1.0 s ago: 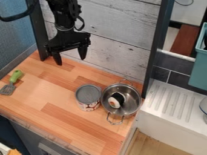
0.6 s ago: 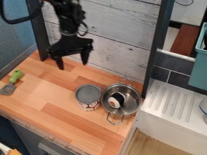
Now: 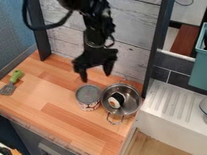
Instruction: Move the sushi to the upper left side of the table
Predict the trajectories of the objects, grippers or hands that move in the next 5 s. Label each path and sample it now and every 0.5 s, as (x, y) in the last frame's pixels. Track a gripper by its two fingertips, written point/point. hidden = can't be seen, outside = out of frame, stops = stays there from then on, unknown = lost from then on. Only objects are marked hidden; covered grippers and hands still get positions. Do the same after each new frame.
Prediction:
sushi roll: (116, 100) (117, 100) (119, 100) (121, 100) (121, 97) (115, 87) (94, 70) (73, 67) (51, 64) stops
black robot gripper: (85, 82)/(108, 76) (103, 95)/(124, 88) (110, 99)/(127, 93) (117, 102)/(130, 97) (117, 101)/(129, 97) (110, 91)/(122, 88) (90, 74)/(101, 71) (69, 70)/(79, 67) (48, 66)/(58, 64) (45, 67)/(61, 64) (44, 67)/(62, 64)

